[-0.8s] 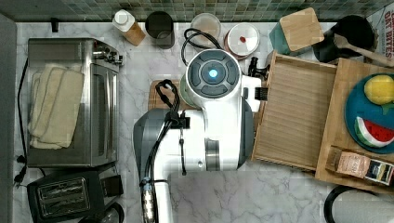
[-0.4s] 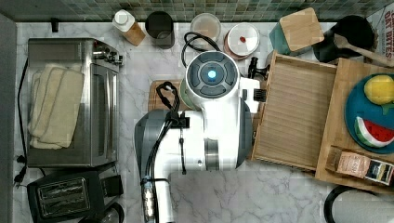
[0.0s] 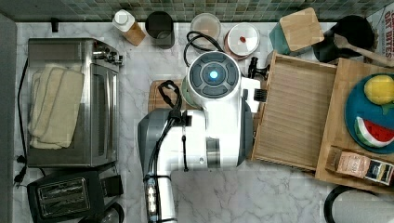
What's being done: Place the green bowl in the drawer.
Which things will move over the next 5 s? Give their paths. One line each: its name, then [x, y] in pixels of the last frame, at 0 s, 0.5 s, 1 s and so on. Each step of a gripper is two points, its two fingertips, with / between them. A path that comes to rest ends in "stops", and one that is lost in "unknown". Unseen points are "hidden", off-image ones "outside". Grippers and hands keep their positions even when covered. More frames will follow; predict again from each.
green bowl: [201, 91] [223, 91] [258, 99] [286, 103] [303, 100] [303, 97] [303, 100] [298, 111] [295, 117] stops
gripper: [217, 107]/[213, 102] [232, 108]/[230, 102] [263, 119]/[262, 114] [287, 128]/[288, 123] [301, 123]/[302, 117] [296, 117]/[298, 112] [297, 122]/[298, 117] [289, 138]/[291, 133] [291, 136]/[293, 131] [291, 137]/[293, 131] [289, 143]/[293, 127]

